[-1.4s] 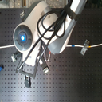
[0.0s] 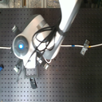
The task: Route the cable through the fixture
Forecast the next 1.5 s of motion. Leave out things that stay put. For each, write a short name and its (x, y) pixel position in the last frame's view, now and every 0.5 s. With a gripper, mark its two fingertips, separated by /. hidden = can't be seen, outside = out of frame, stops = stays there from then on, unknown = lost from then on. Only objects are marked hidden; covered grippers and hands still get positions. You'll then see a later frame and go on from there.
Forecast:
robot's right gripper: (34, 48)/(34, 47) (31, 48)/(31, 47) (28, 46)/(28, 45) (28, 46)/(28, 45)

